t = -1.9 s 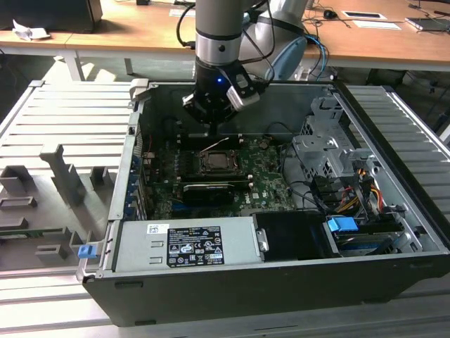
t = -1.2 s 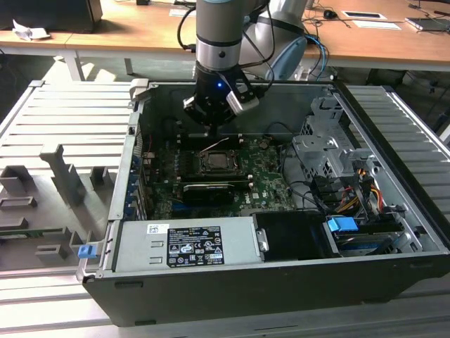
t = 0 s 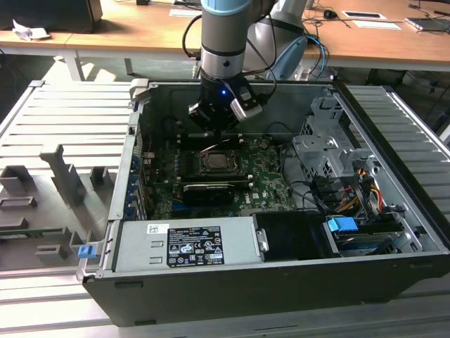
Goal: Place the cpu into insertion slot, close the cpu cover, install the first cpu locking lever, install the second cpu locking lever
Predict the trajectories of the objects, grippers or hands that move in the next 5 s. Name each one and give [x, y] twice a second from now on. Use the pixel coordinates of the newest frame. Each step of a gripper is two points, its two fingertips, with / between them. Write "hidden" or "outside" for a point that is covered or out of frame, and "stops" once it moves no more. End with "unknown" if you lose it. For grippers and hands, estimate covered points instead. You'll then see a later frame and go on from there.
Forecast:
gripper: [216, 143]/[216, 143] [218, 144]/[218, 145] [221, 145]/[221, 145] [222, 147]/[222, 147] [223, 147]/[223, 147] stops

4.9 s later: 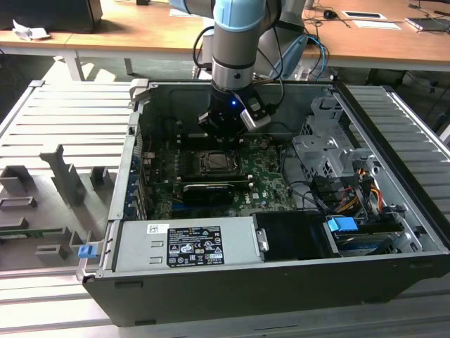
gripper: [224, 151]/[223, 151] [224, 148]/[224, 148] [224, 146]/[224, 146] [224, 147]/[224, 147] [224, 147]/[224, 147] [225, 149]/[225, 149] [225, 150]/[225, 150] [225, 146]/[225, 146] [226, 142]/[226, 142] [226, 143]/[226, 143] [227, 148]/[226, 148]

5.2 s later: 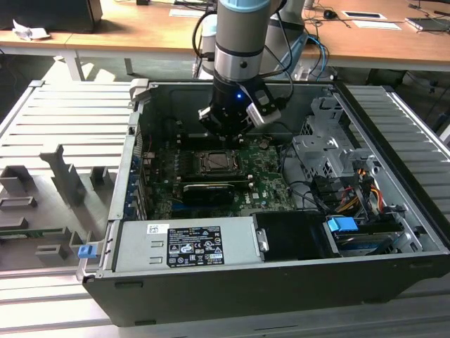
gripper: [227, 150]/[227, 150] [228, 157]/[228, 157] [228, 158]/[228, 158] [229, 160]/[228, 160] [229, 161]/[228, 161] [229, 161]/[228, 161] [226, 165]/[226, 165] [213, 168]/[213, 168] [210, 173]/[209, 174] [204, 176]/[204, 176] [200, 178]/[200, 178]

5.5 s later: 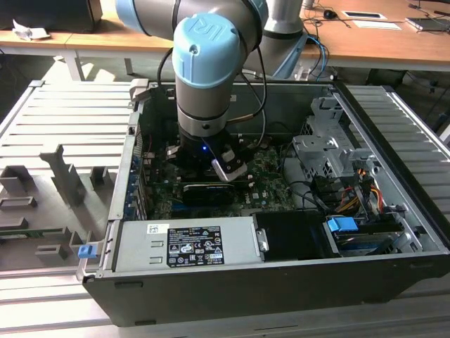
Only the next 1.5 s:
gripper: [200, 177]/[200, 177] [197, 178]/[197, 178] [197, 171]/[196, 171] [197, 167]/[196, 167]

